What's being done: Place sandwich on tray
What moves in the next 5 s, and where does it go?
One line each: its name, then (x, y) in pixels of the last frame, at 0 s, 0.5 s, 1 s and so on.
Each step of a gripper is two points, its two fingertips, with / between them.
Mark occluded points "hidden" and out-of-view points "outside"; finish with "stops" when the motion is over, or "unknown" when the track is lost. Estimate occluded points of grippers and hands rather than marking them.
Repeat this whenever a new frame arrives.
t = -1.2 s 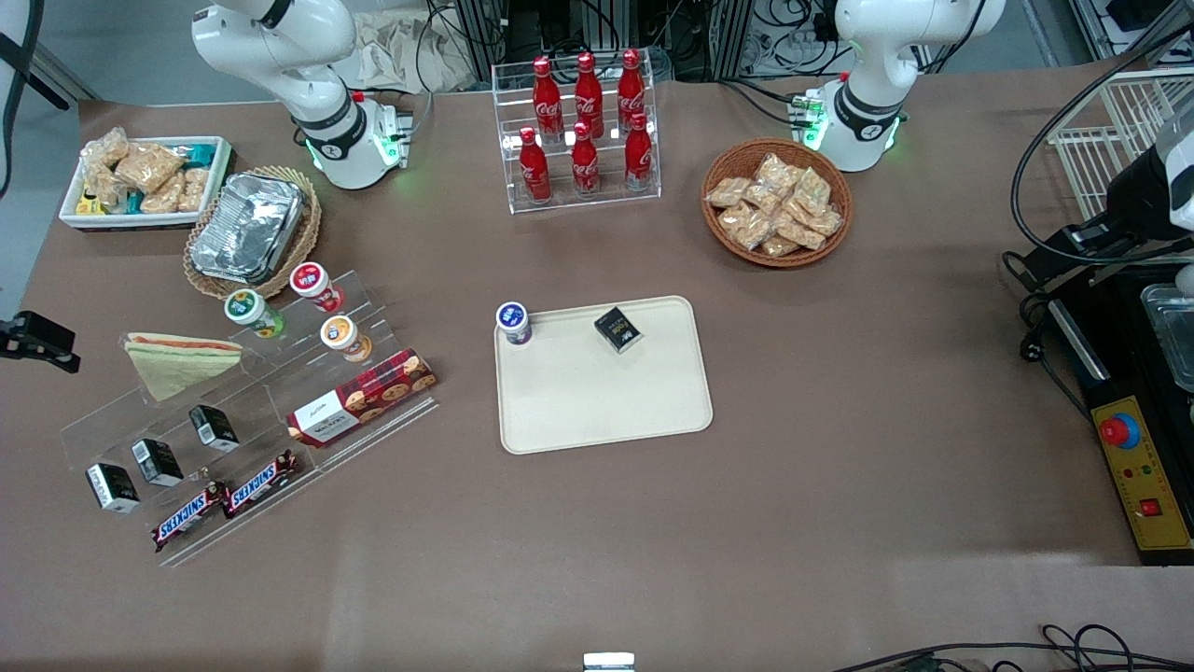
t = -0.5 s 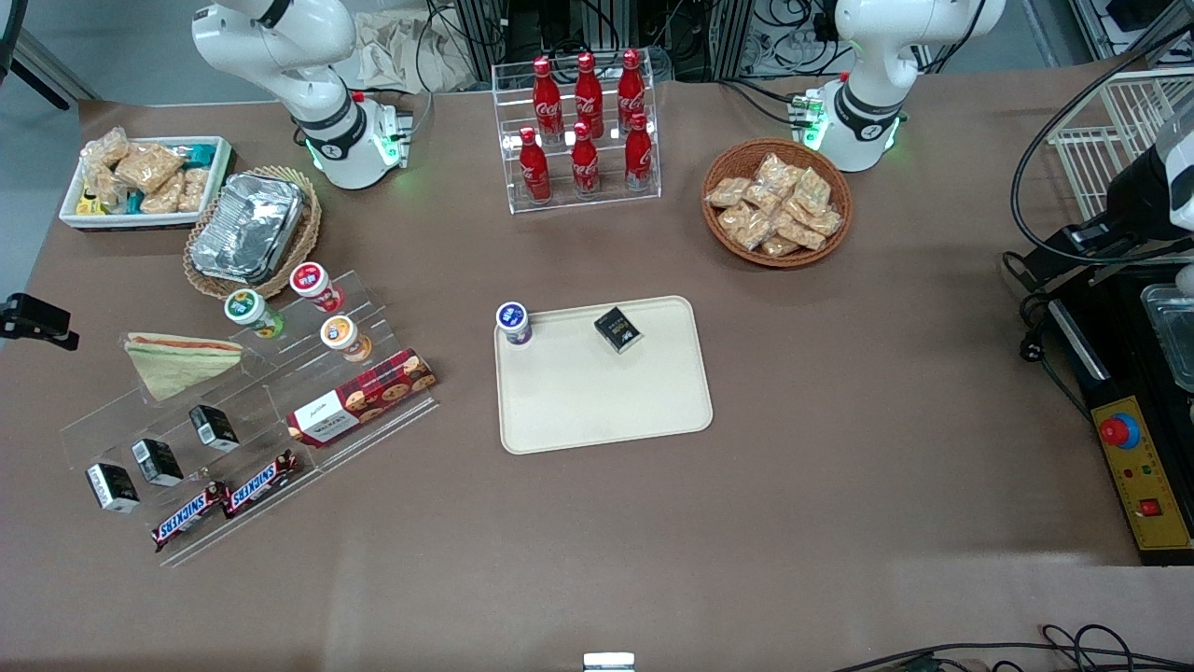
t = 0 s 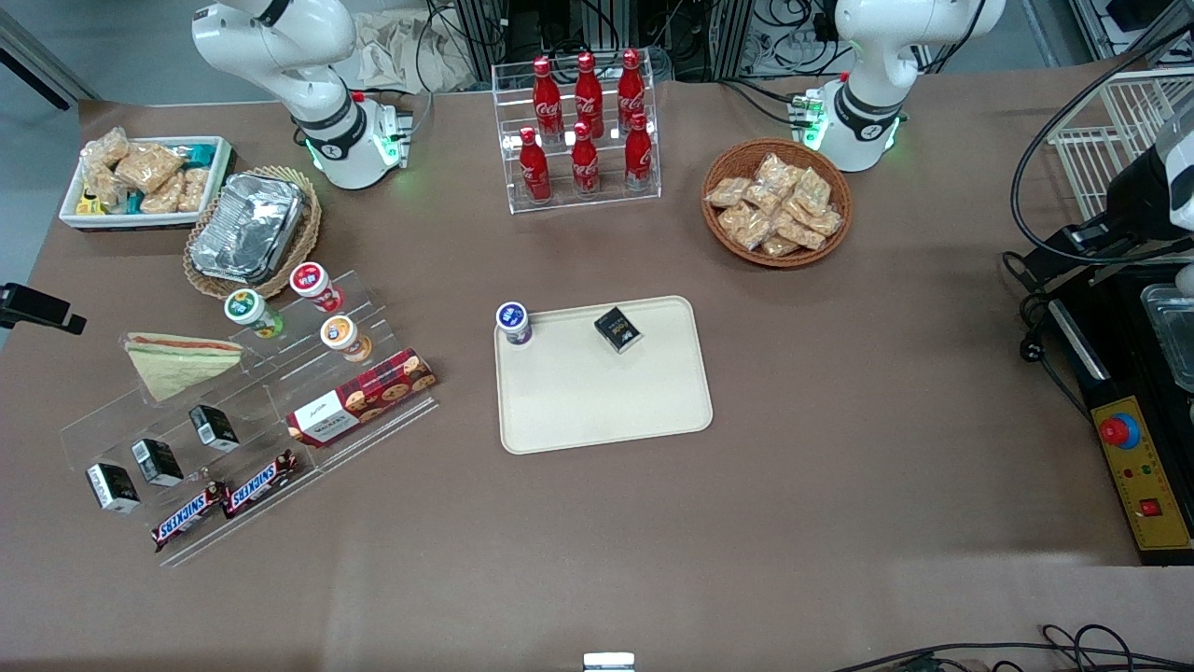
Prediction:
wrapped triangular sandwich: (179, 362) (179, 362) (179, 362) (179, 362) (179, 362) (179, 362) (179, 362) (179, 362) (178, 365) (174, 372) (123, 381)
gripper: (20, 322)/(82, 327) (24, 305)/(79, 323) (18, 294)/(63, 326) (19, 288)/(56, 329) (38, 293)/(67, 339) (86, 308)/(105, 353) (118, 317)/(136, 360) (133, 330)/(150, 372) (149, 345)/(160, 378) (142, 362)/(147, 379) (88, 372)/(94, 384)

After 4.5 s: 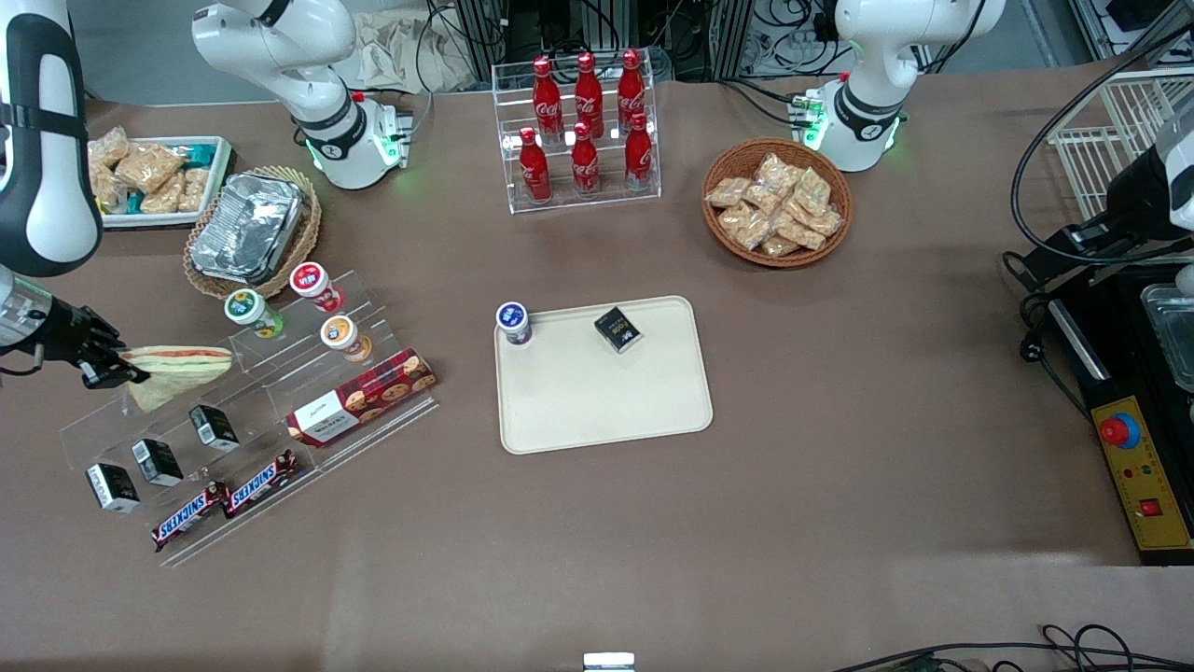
wrapped triangular sandwich: (172, 373) (120, 381) (159, 389) (252, 392) (354, 392) (457, 392) (541, 392) (571, 394) (586, 395) stops
gripper: (140, 363)/(145, 379) (84, 372)/(91, 384) (108, 381)/(121, 388) (226, 384)/(248, 381) (353, 397)/(372, 387) (467, 403)/(480, 390) (548, 387)/(555, 374) (574, 396)/(580, 382) (584, 391)/(595, 363) (540, 429)/(570, 388) (395, 480)/(448, 444)

